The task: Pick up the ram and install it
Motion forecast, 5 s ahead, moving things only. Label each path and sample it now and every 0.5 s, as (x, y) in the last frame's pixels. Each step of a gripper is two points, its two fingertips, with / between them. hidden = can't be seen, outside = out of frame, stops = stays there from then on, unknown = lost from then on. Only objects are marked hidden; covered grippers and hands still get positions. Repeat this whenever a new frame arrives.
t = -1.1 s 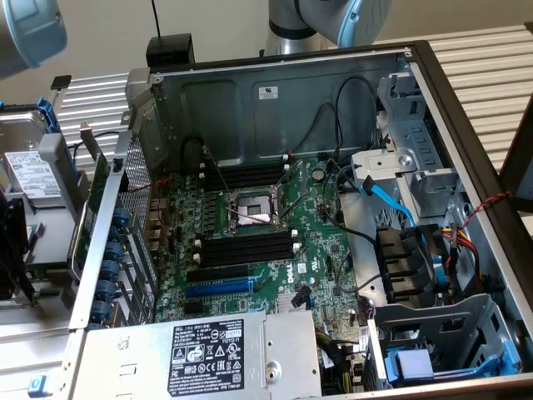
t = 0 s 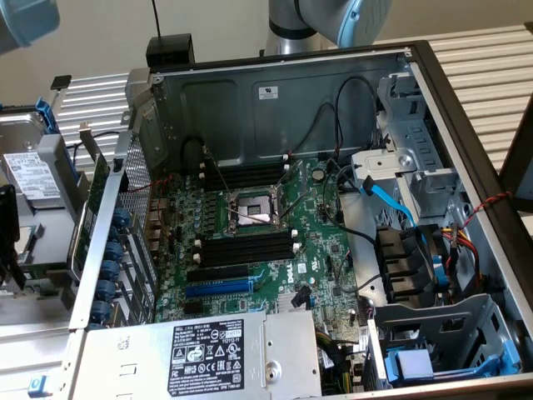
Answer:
green RAM stick: (2, 282) (1, 270) (1, 258) (0, 245) (0, 232) (0, 212) (0, 194) (0, 174) (0, 152) (2, 135) (5, 118)
black two-finger gripper: (17, 283)/(15, 276) outside outside outside outside outside outside outside (0, 147)/(0, 141) (9, 131)/(9, 125) (19, 116)/(18, 109)

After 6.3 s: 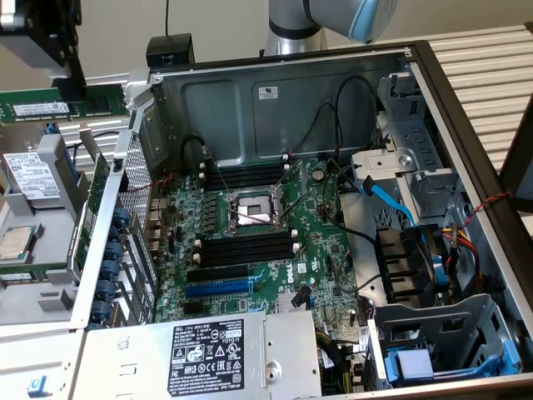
green RAM stick: (58, 104) (79, 101) (101, 98) (124, 95) (136, 93) (147, 91) (159, 89) (173, 87) (190, 84) (209, 82) (219, 79)
black two-finger gripper: (73, 102)/(72, 95) (95, 99)/(94, 92) (118, 95)/(117, 89) (141, 92)/(140, 85) (152, 90)/(151, 83) (163, 88)/(162, 81) (174, 86)/(173, 79) (190, 83)/(189, 77) (207, 81)/(206, 74) (226, 78)/(225, 71) (236, 75)/(235, 68)

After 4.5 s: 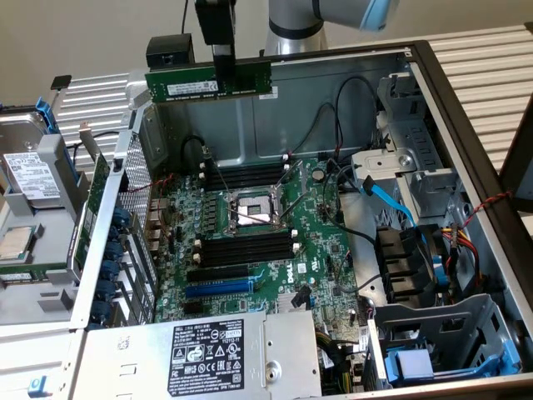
green RAM stick: (209, 82) (219, 79) (226, 79) (228, 82) (229, 89) (230, 99) (231, 107) (233, 116) (235, 124) (236, 132) (237, 141)
black two-finger gripper: (226, 78)/(225, 71) (236, 75)/(235, 68) (242, 75)/(242, 68) (243, 79)/(243, 72) (244, 86)/(244, 79) (245, 96)/(245, 89) (246, 104)/(246, 98) (247, 113)/(247, 107) (249, 121)/(249, 115) (250, 129)/(250, 122) (251, 139)/(251, 132)

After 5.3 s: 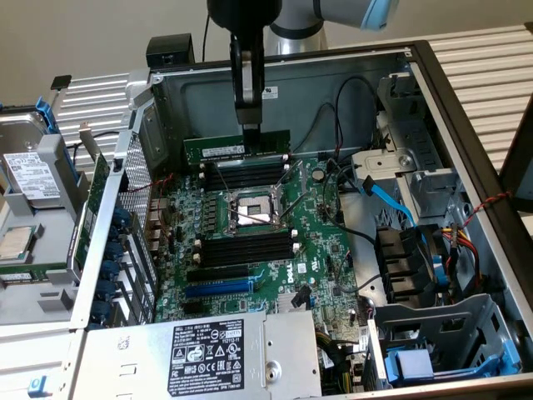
green RAM stick: (237, 148) (238, 157) (239, 166) (240, 174) (241, 182) (242, 189) (243, 197) (243, 203) (243, 207) stops
black two-finger gripper: (252, 145)/(252, 138) (253, 155)/(253, 148) (254, 164)/(253, 157) (254, 172)/(254, 165) (255, 180)/(254, 173) (256, 187)/(255, 181) (256, 195)/(255, 188) (257, 202)/(256, 195) (257, 206)/(257, 199) stops

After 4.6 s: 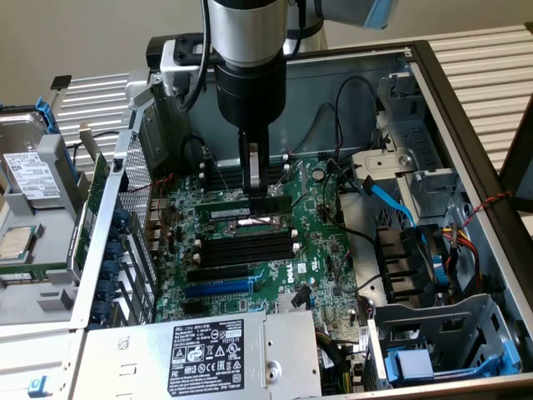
green RAM stick: (243, 210) (243, 211) (244, 215) (245, 219) (245, 224) (246, 227) (246, 229) (246, 231) (245, 233) stops
black two-finger gripper: (257, 208)/(257, 202) (257, 210)/(257, 203) (258, 214)/(257, 207) (258, 218)/(257, 212) (259, 223)/(258, 216) (259, 227)/(258, 220) (259, 229)/(258, 222) (259, 230)/(258, 224) (259, 232)/(258, 225) stops

